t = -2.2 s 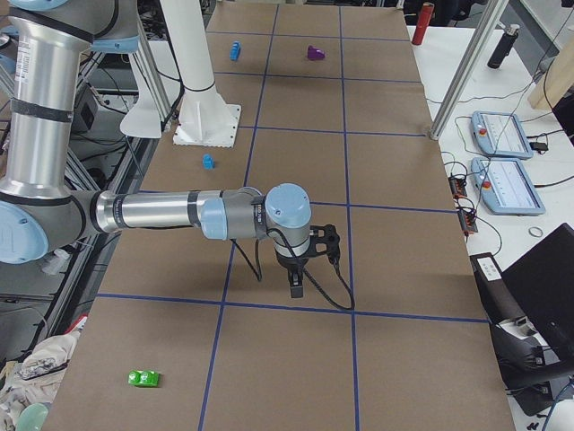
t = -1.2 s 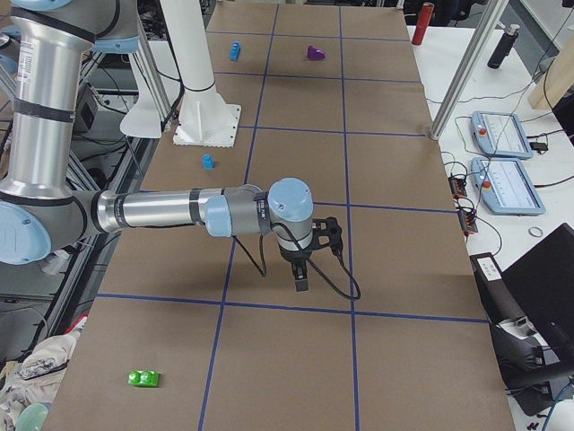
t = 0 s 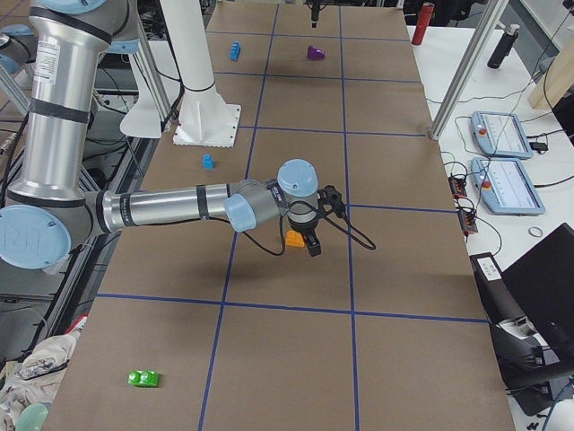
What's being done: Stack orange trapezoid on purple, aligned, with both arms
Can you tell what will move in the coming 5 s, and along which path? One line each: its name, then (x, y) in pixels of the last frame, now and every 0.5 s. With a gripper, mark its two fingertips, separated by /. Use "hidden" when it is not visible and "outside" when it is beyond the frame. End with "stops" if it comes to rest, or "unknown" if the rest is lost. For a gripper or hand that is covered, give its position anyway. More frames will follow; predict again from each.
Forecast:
purple trapezoid block: (315, 54) (315, 54) (315, 54) (316, 53) (317, 57) (316, 74) (314, 92) (312, 108) (309, 123) stops
robot's left gripper: (311, 25)/(308, 32) (308, 44)/(307, 51) (308, 50)/(306, 58) (309, 54)/(308, 60) (312, 56)/(311, 59) (315, 59)/(314, 62) (309, 91)/(309, 94) (308, 119)/(308, 124) (304, 125)/(304, 129) stops

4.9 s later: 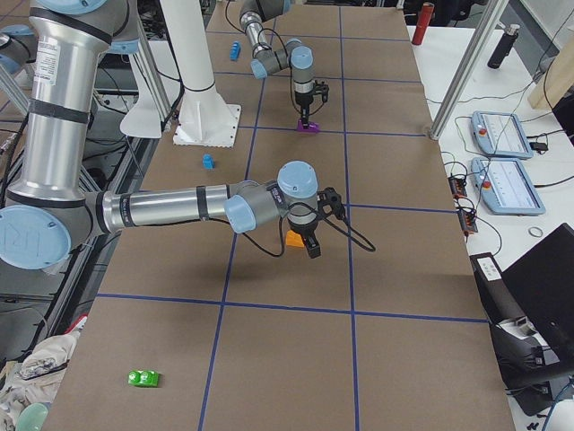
orange trapezoid block: (295, 239) (295, 239) (295, 239) (295, 239) (295, 239) (295, 239) (295, 239) (295, 239) (295, 235) (306, 195) (314, 158)
robot's left gripper: (303, 128)/(302, 132) (302, 128)/(301, 133) (303, 123)/(301, 133) (305, 98)/(302, 110) (310, 54)/(304, 63) (312, 39)/(305, 46) (312, 38)/(304, 45) (311, 39)/(304, 46) (311, 39)/(304, 46) (311, 39)/(304, 46) (310, 33)/(304, 41)
robot's right gripper: (300, 227)/(312, 253) (300, 229)/(312, 254) (300, 228)/(312, 254) (297, 216)/(305, 241) (296, 211)/(298, 234) (295, 220)/(295, 242) (294, 226)/(294, 244) (295, 230)/(296, 243) (296, 229)/(296, 237) (310, 196)/(310, 203) (315, 152)/(315, 158)

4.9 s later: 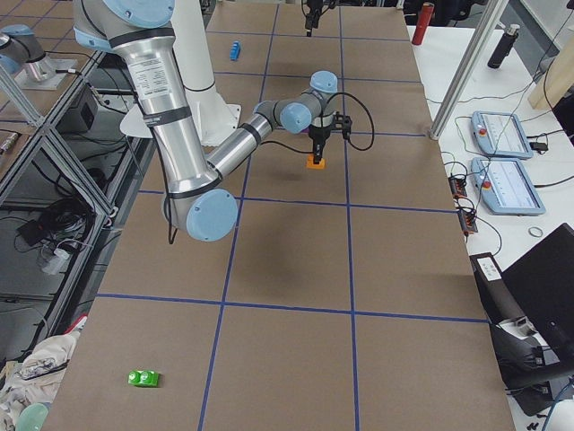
orange trapezoid block: (316, 163) (311, 146) (306, 129) (302, 117) stops
robot's left gripper: (310, 36)/(303, 44) (309, 25)/(306, 33) stops
robot's right gripper: (316, 163)/(316, 170) (306, 129)/(305, 136) (304, 116)/(303, 121) stops

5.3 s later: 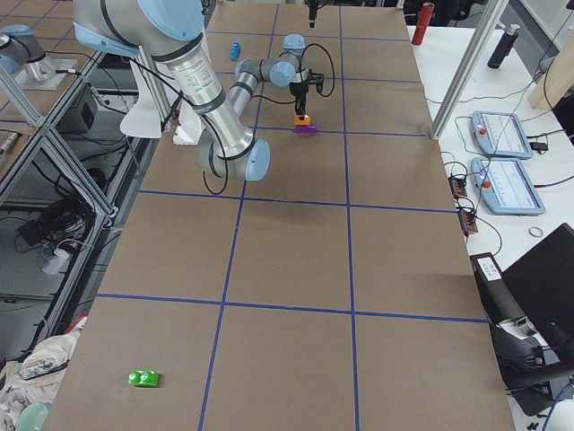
robot's left gripper: (309, 25)/(307, 34) (309, 25)/(307, 34) (309, 26)/(307, 34) (309, 25)/(307, 34) (308, 25)/(306, 34) (310, 18)/(306, 27) (316, 0)/(312, 9) outside/(311, 2) outside/(307, 1) stops
robot's right gripper: (303, 115)/(302, 120) (302, 117)/(301, 122) (301, 118)/(301, 123) (302, 113)/(301, 124) (308, 106)/(307, 119) (317, 108)/(317, 123) (322, 141)/(326, 159) (326, 188)/(333, 210) (313, 238)/(320, 267) (290, 273)/(294, 306) (285, 278)/(287, 311)

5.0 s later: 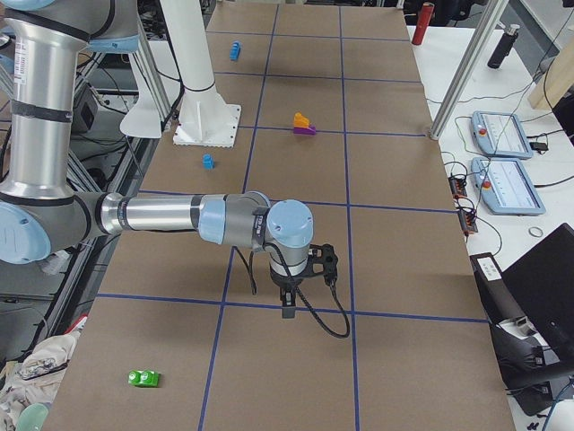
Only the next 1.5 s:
robot's right gripper: (285, 278)/(287, 311) (286, 276)/(288, 310) (295, 271)/(296, 304) (299, 269)/(300, 302)

